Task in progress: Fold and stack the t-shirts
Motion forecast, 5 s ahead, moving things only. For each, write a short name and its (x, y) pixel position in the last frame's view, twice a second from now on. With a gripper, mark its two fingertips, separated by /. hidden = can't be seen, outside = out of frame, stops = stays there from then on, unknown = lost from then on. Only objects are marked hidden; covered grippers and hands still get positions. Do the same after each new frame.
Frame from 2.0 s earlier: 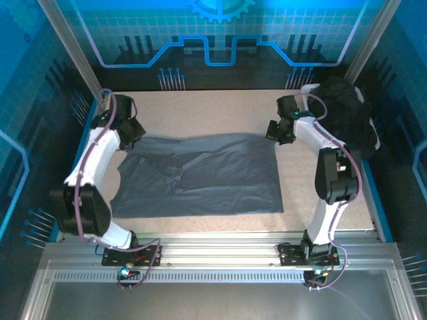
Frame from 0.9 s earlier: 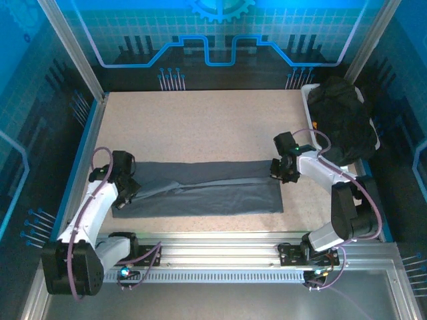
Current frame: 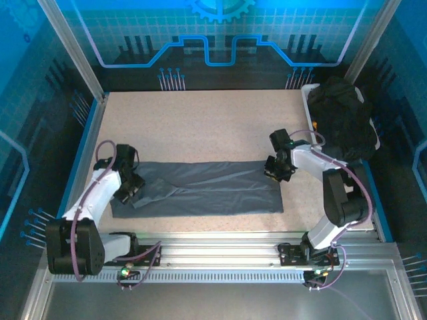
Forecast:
gray t-shirt: (197, 189) (198, 188) (203, 176) (209, 162) stops
robot's left gripper: (127, 198)/(137, 189) (130, 170)/(137, 163) (143, 169)/(147, 165) (149, 149)/(155, 142) (166, 150)/(174, 145) (173, 155)/(179, 152) (177, 153)/(177, 153) (185, 166)/(186, 166) (194, 182)/(199, 179) (164, 180)/(169, 175) (145, 176)/(150, 170)
robot's right gripper: (269, 176)/(272, 177) (265, 172)/(268, 173) (268, 163)/(271, 165) (269, 136)/(274, 139) (246, 131)/(255, 135) (244, 136)/(253, 141) (244, 138)/(253, 142) (245, 141)/(253, 145) (246, 146)/(254, 150) (237, 156)/(245, 159) (223, 161)/(232, 163)

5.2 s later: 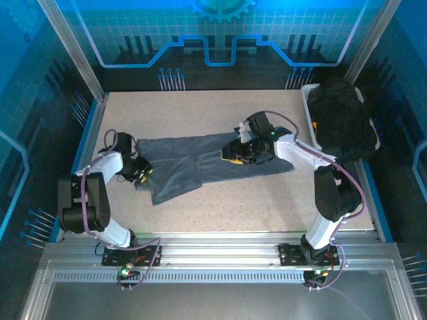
gray t-shirt: (209, 162) (209, 162) (211, 161) (211, 159) (211, 159) (211, 159) (214, 156) (226, 157) (227, 153) stops
robot's left gripper: (145, 177)/(150, 172) (148, 177)/(148, 177) (144, 161)/(144, 161) (143, 151)/(143, 150) (139, 153)/(142, 150) (154, 151)/(156, 149) (173, 154)/(174, 152) (209, 119)/(211, 116) (222, 114)/(227, 106) (195, 162)/(203, 154) (197, 212)/(207, 205)
robot's right gripper: (222, 158)/(230, 160) (221, 156)/(228, 159) (220, 152)/(228, 155) (224, 153)/(231, 156) (230, 153)/(237, 156) (260, 139)/(266, 141) (267, 155)/(274, 156) (237, 198)/(244, 198) (220, 189)/(230, 192) (256, 205)/(268, 211) (253, 209)/(261, 213)

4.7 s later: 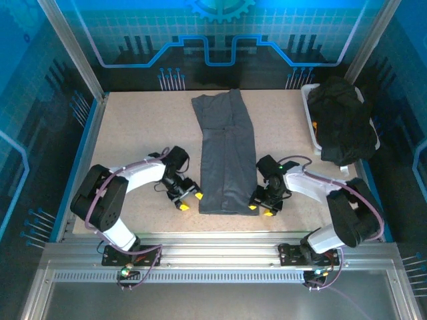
gray t-shirt: (227, 153) (227, 153) (225, 156) (222, 159) (221, 144) (221, 137) (221, 134) (221, 135) (221, 135) (220, 134) (221, 154)
robot's left gripper: (189, 207)/(200, 199) (200, 212)/(206, 208) (200, 215)/(201, 215) (203, 222)/(203, 222) (202, 183)/(202, 183) (199, 144)/(199, 144) (200, 136)/(201, 135) (188, 158)/(194, 148) (196, 177)/(201, 169) (200, 171)/(200, 171) (197, 192)/(197, 192)
robot's right gripper: (253, 208)/(264, 213) (254, 210)/(260, 212) (251, 210)/(251, 210) (253, 213)/(253, 213) (250, 181)/(250, 181) (242, 147)/(242, 147) (240, 134)/(243, 136) (248, 133)/(257, 139) (244, 171)/(252, 177) (245, 167)/(245, 167) (245, 189)/(245, 189)

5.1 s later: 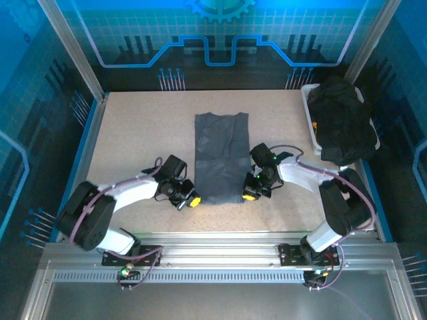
gray t-shirt: (222, 159) (221, 151) (222, 142) (222, 142) (222, 142) (212, 138) (165, 120) (137, 109) stops
robot's left gripper: (198, 201)/(198, 201) (198, 168)/(198, 168) (198, 122)/(198, 121) (196, 135)/(201, 124) (231, 170)/(236, 156) (230, 156)/(230, 156) (168, 134)/(168, 133) (147, 125)/(148, 121) (138, 117)/(145, 97) (119, 159)/(140, 145) (129, 166)/(151, 160)
robot's right gripper: (245, 196)/(246, 196) (246, 171)/(246, 171) (240, 116)/(243, 119) (244, 114)/(254, 124) (258, 149)/(268, 158) (263, 151)/(273, 160) (261, 150)/(271, 159) (249, 151)/(260, 159) (243, 126)/(258, 137) (273, 129)/(298, 136) (284, 165)/(308, 163)

